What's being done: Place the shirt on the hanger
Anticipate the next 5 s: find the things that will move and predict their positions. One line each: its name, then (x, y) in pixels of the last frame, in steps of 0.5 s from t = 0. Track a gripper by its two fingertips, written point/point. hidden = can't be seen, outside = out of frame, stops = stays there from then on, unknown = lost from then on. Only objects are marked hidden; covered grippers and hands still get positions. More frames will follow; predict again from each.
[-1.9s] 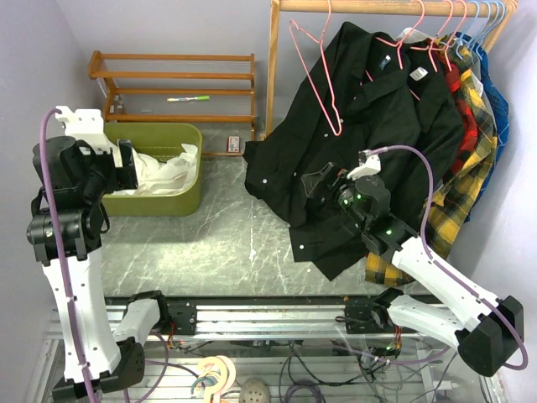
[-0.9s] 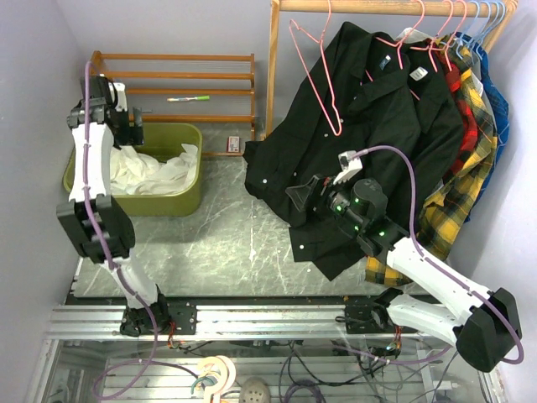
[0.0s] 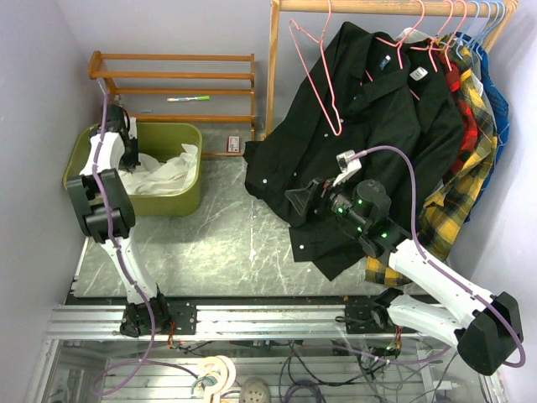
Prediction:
white shirt: (151, 172) (130, 128) (130, 123) (129, 125) (133, 129) (138, 131) (135, 116) (133, 102) (158, 114) (223, 168) (239, 193)
robot's left gripper: (133, 171)/(133, 171) (62, 37)/(62, 37) (74, 18)/(74, 18) (64, 15)/(64, 15) (82, 25)/(82, 25) (89, 34)/(89, 34) (88, 21)/(88, 21) outside outside (273, 64)/(275, 65) (201, 81)/(229, 94)
robot's right gripper: (286, 192)/(308, 182) (284, 189)/(305, 178) (259, 183)/(271, 160) (215, 191)/(233, 158) (200, 176)/(215, 157) (179, 180)/(191, 168) (165, 188)/(165, 187) (186, 139)/(188, 139) (193, 115)/(196, 115) (259, 153)/(260, 152) (283, 193)/(284, 192)

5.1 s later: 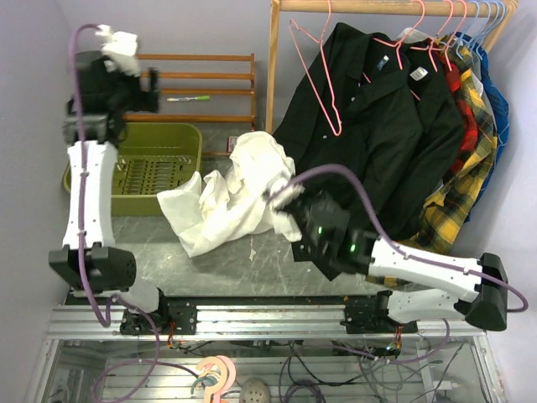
white shirt: (238, 196) (239, 198) (239, 195) (239, 193) (242, 170) (239, 120) (244, 207) (244, 240) stops
robot's left gripper: (133, 85)/(166, 93) (204, 197)/(216, 223) (226, 217)/(238, 242) (224, 214)/(224, 214) (211, 151)/(211, 151) (160, 56)/(160, 56) (202, 109)/(202, 109) (200, 190)/(207, 197) (213, 196)/(218, 208) (237, 195)/(241, 206) (234, 198)/(234, 198)
robot's right gripper: (290, 175)/(291, 174) (276, 174)/(277, 173) (280, 164)/(281, 164) (284, 168)/(285, 167) (288, 152)/(289, 152) (320, 32)/(322, 31) (301, 105)/(302, 104) (287, 208)/(288, 207) (281, 189)/(282, 189) stops

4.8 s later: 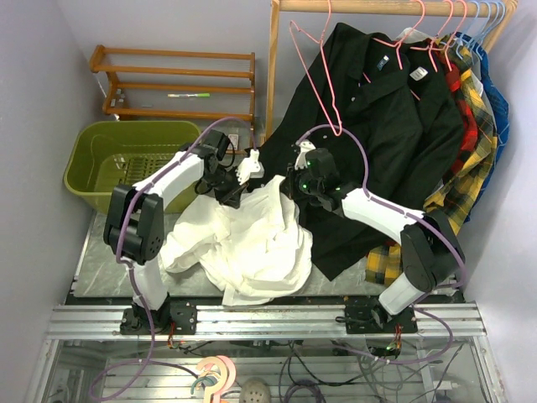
robot's left gripper: (239, 207)/(239, 207) (220, 151)/(220, 151) (213, 153)/(225, 165) (235, 188)/(248, 202) (239, 192)/(251, 204) stops
robot's right gripper: (280, 189)/(281, 188) (273, 181)/(274, 181) (281, 192)/(283, 191) (276, 201)/(303, 197) (297, 159)/(325, 156) (282, 90)/(316, 96) (295, 93)/(326, 98) (285, 83)/(317, 79) (331, 57)/(363, 57) (308, 75)/(334, 75) (303, 92)/(308, 92)

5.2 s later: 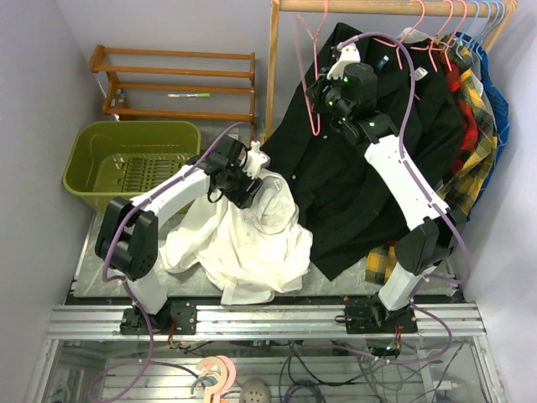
pink wire hanger: (311, 65) (320, 62) (334, 75) (332, 146) (331, 191) (322, 213) (312, 218) (295, 207) (274, 199) (262, 193) (260, 192)
robot's left gripper: (240, 194)/(251, 206) (236, 191)/(247, 200) (251, 197)/(258, 203) (251, 196)/(256, 200) (253, 194)/(253, 194) (253, 184)/(253, 184) (249, 179)/(249, 179) (246, 182)/(246, 182) (246, 184)/(246, 184) (255, 180)/(255, 180) (243, 192)/(253, 214)
robot's right gripper: (306, 92)/(307, 92) (316, 83)/(317, 82) (331, 99)/(332, 99) (336, 186)/(337, 186) (337, 219)/(338, 218) (331, 243)/(332, 242) (323, 243)/(323, 243) (301, 227)/(301, 227) (276, 217)/(277, 216) (265, 215)/(265, 214) (266, 209)/(266, 209)

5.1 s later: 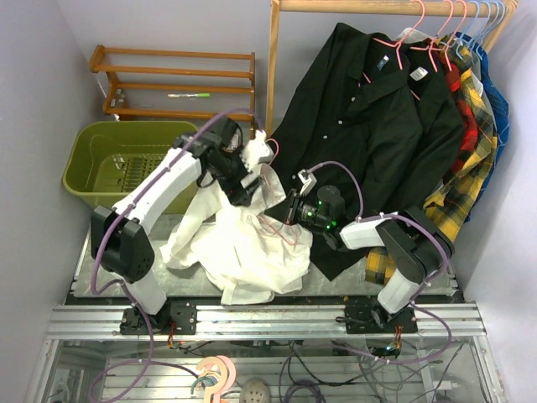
white shirt: (243, 232) (243, 232) (243, 232) (243, 232) (243, 232) (243, 231) (243, 230) (243, 228) (245, 219) (248, 212) (248, 212)
pink wire hanger: (260, 192) (259, 191) (258, 188) (258, 186) (258, 186) (258, 186) (259, 184) (262, 176) (264, 154) (267, 141) (266, 141)
robot's left gripper: (239, 182)/(249, 204) (247, 155)/(252, 174) (250, 164)/(250, 181) (255, 164)/(253, 182) (255, 159)/(253, 177) (260, 163)/(258, 175) (263, 172)/(263, 172) (259, 168)/(259, 168) (260, 136)/(260, 136) (259, 127)/(259, 127) (257, 127)/(257, 127)
robot's right gripper: (265, 211)/(265, 211) (265, 210)/(265, 210) (264, 207)/(265, 207) (263, 205)/(264, 205) (263, 205)/(264, 205) (264, 204)/(264, 204) (266, 204)/(266, 204) (287, 172)/(302, 164) (325, 203)/(336, 200) (318, 186)/(325, 191) (307, 202)/(323, 194)

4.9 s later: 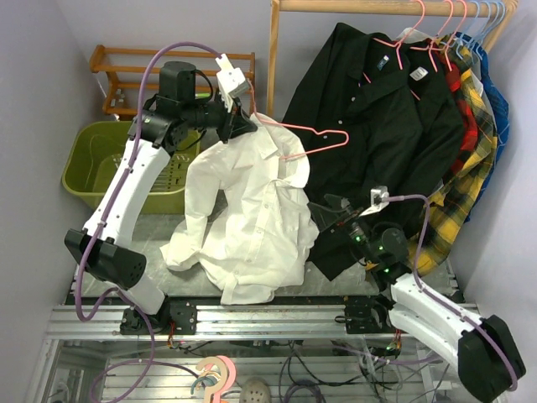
white shirt: (248, 212) (248, 212) (247, 215) (247, 217) (247, 219) (246, 219) (248, 214) (252, 206) (247, 214) (240, 226) (239, 228)
pink wire hanger: (266, 141) (265, 143) (264, 147) (253, 153) (247, 160) (244, 166) (251, 160) (257, 147) (255, 157) (248, 181) (246, 186)
robot's left gripper: (257, 127)/(257, 127) (256, 129)/(256, 129) (256, 135)/(256, 135) (247, 142)/(247, 142) (241, 150)/(241, 150) (239, 159)/(239, 159) (255, 146)/(255, 146) (261, 131)/(261, 131) (250, 156)/(250, 156) (249, 165)/(249, 165) (246, 174)/(246, 174)
robot's right gripper: (309, 202)/(326, 194) (298, 190)/(312, 185) (298, 180)/(300, 180) (317, 176)/(318, 176) (325, 174)/(326, 174) (326, 161)/(327, 161) (267, 183)/(268, 182) (245, 178)/(269, 155) (296, 192)/(322, 152) (297, 225)/(300, 195) (288, 199)/(289, 197)

